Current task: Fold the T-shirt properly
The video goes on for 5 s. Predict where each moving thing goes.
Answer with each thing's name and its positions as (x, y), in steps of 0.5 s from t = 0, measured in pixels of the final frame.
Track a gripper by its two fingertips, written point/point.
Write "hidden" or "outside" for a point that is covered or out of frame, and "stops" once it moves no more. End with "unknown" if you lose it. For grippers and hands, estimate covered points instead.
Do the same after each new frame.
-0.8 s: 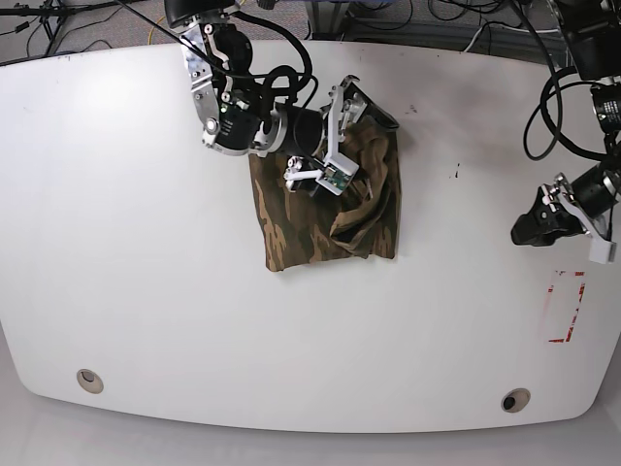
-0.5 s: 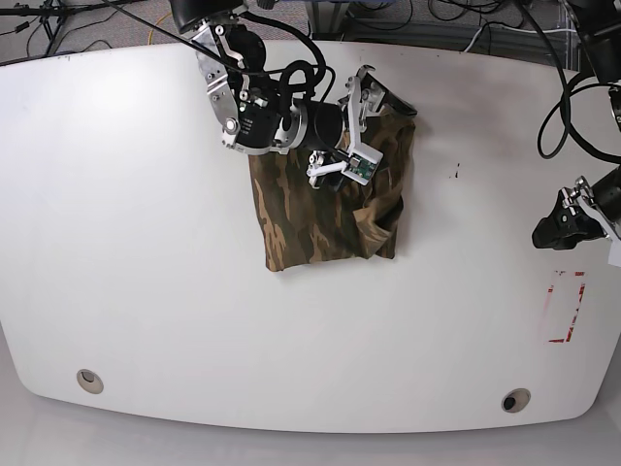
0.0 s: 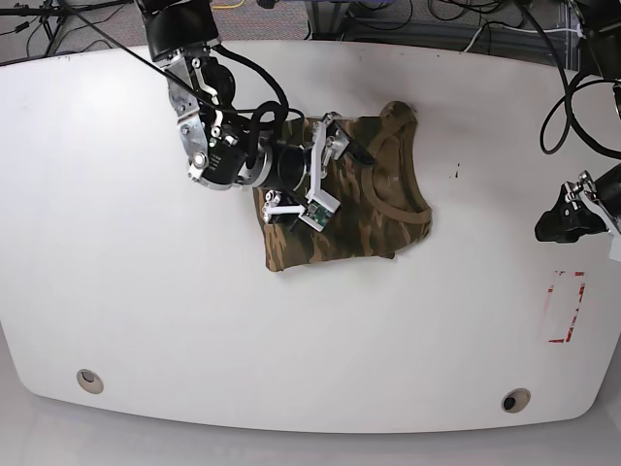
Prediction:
camouflage T-shirt: (339, 189) (339, 189) (338, 191) (338, 192) (345, 204) (356, 209) (362, 205) (363, 202) (363, 202) (363, 202) (434, 211)
robot's left gripper: (560, 250)/(544, 248) (462, 224)/(445, 212) (362, 175)/(344, 152) (330, 152)/(315, 126) (359, 188)/(342, 167) (411, 217)/(396, 193) (440, 245)/(426, 221) (432, 284)/(414, 260) (390, 277)/(363, 263) (369, 228)/(339, 224) (378, 224)/(350, 218)
robot's right gripper: (370, 170)/(339, 209) (319, 213)/(296, 244) (293, 244)/(286, 253) (290, 244)/(284, 251) (286, 219)/(280, 225) (303, 180)/(297, 186) (327, 167)/(320, 173) (318, 191)/(310, 197) (240, 234)/(231, 240) (222, 242)/(213, 247) (227, 237)/(219, 243)

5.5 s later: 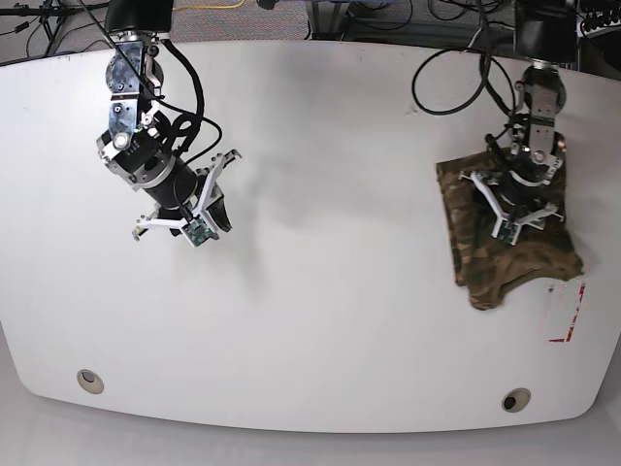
camouflage T-shirt: (509, 221) (550, 212) (591, 203) (601, 194) (590, 185) (583, 181) (579, 179) stops
robot's left gripper: (497, 233)/(472, 222) (556, 233)/(534, 220) (583, 211)/(563, 198) (600, 178)/(580, 164) (590, 208)/(570, 192) (539, 253)/(513, 244) (504, 216)/(475, 206) (471, 105)/(441, 93) outside outside outside
robot's right gripper: (227, 233)/(218, 239) (230, 219)/(221, 225) (236, 218)/(227, 224) (237, 216)/(228, 222) (241, 222)/(232, 228) (200, 216)/(191, 219) (170, 170)/(161, 171) (178, 111)/(169, 113) (195, 36)/(186, 38) outside outside

